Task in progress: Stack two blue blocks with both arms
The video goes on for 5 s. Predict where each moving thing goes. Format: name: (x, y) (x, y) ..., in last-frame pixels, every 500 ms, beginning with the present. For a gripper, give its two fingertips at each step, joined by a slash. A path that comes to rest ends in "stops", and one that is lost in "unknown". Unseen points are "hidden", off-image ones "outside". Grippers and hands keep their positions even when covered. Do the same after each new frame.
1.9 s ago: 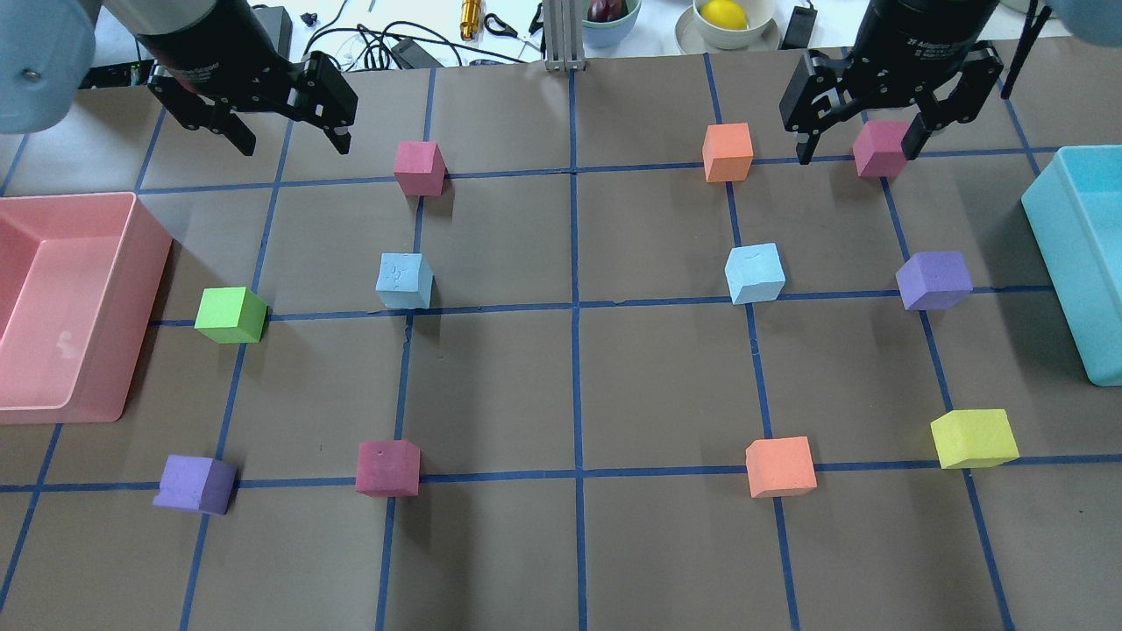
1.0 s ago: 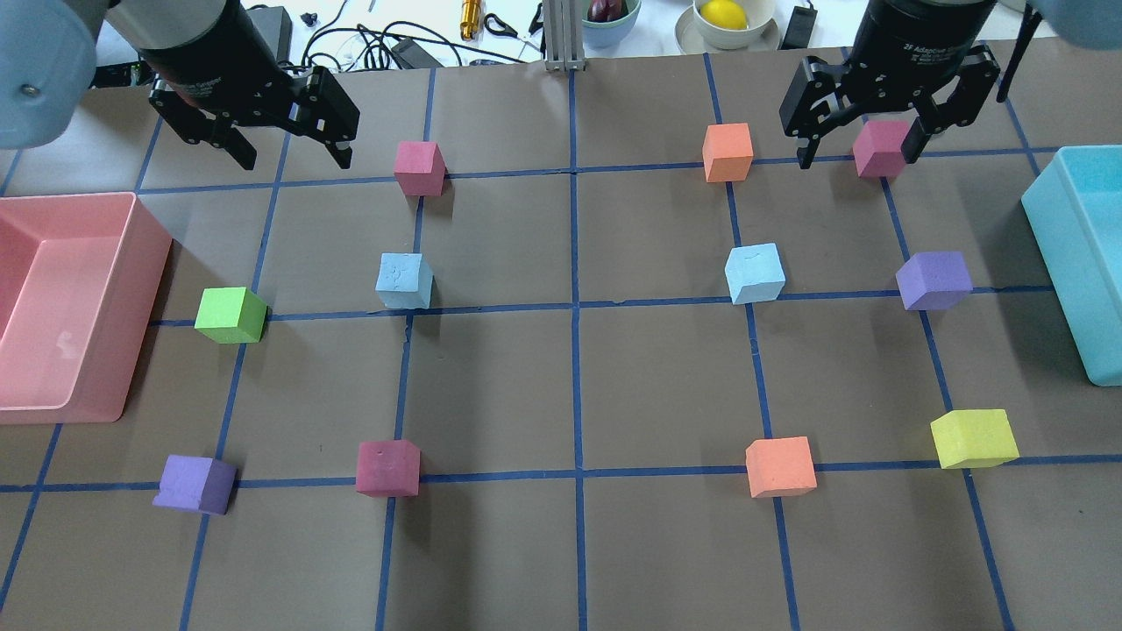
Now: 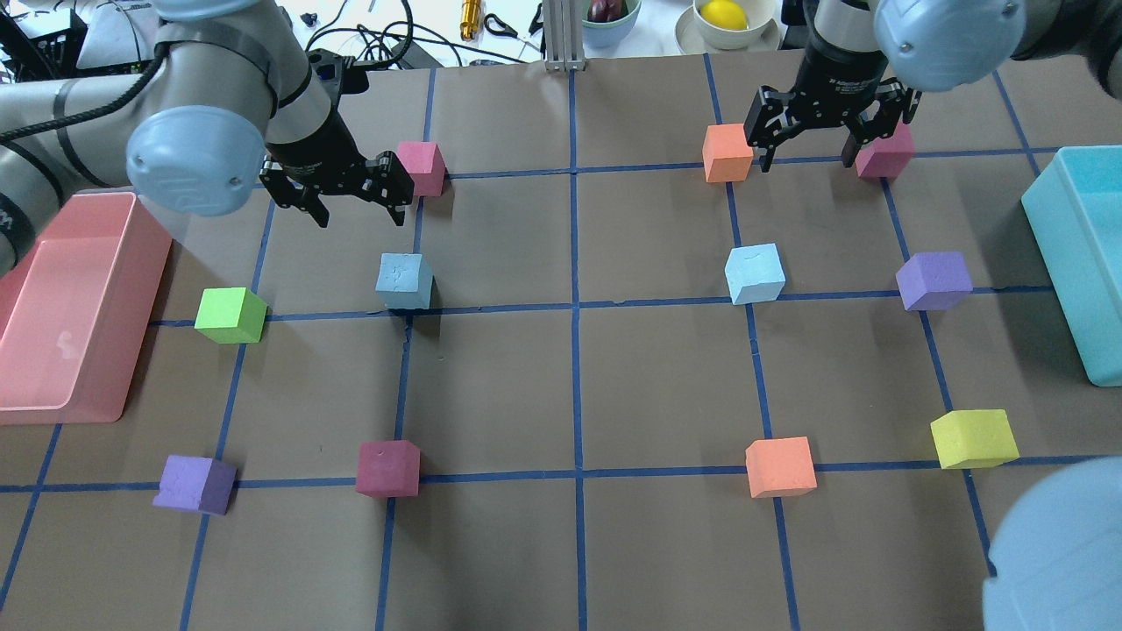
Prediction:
light blue block: (405, 280) (405, 280) (405, 280) (405, 280) (405, 280) (408, 280) (404, 272) (397, 251) (394, 228) (391, 207) (397, 190)
light blue block: (754, 273) (754, 273) (754, 271) (753, 266) (752, 261) (720, 229) (628, 204) (584, 217) (577, 225) (575, 232) (573, 237)
robot's left gripper: (329, 223)/(399, 221) (359, 253)/(421, 252) (371, 271)/(430, 269) (377, 278)/(434, 276) (382, 281)/(437, 279) (394, 282)/(432, 281) (392, 271)/(424, 270) (387, 250)/(419, 250) (381, 222)/(414, 221) (378, 200)/(412, 198) (376, 190)/(411, 188)
robot's right gripper: (768, 167)/(843, 163) (744, 231)/(810, 228) (736, 261)/(798, 259) (727, 274)/(787, 273) (730, 282)/(778, 281) (704, 236)/(742, 236) (610, 210)/(647, 213) (567, 223)/(602, 227) (555, 235)/(590, 240) (557, 241)/(591, 245) (549, 239)/(603, 247)

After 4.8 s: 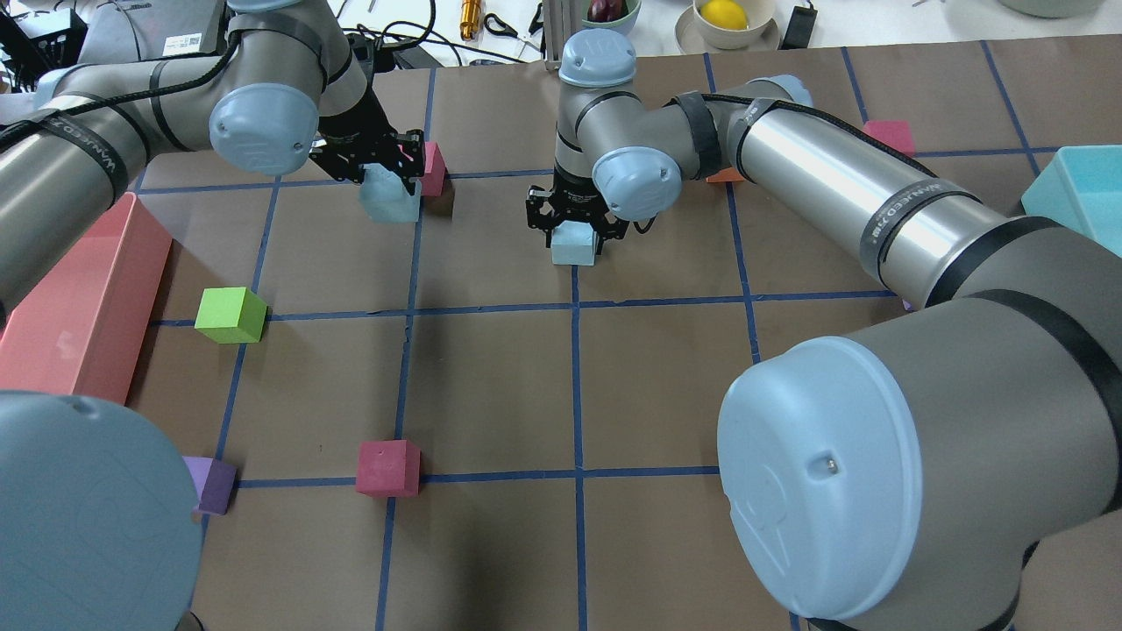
light blue block: (389, 193) (409, 185) (434, 177) (502, 183) (557, 192) (564, 204) (569, 211) stops
robot's left gripper: (377, 194)/(411, 192) (381, 187)/(415, 185) (423, 177)/(458, 173) (507, 174)/(542, 169) (543, 191)/(577, 188) (548, 205)/(582, 201) (554, 213)/(588, 209) (548, 216)/(596, 210) (529, 182)/(594, 175) (371, 142)/(447, 143) (254, 185)/(340, 187)
robot's right gripper: (554, 243)/(598, 249) (552, 224)/(611, 233) (645, 155)/(715, 165) (733, 144)/(817, 144) (738, 155)/(826, 154) (768, 171)/(859, 172) (785, 188)/(879, 190) (785, 197)/(880, 199) (786, 183)/(880, 184) stops

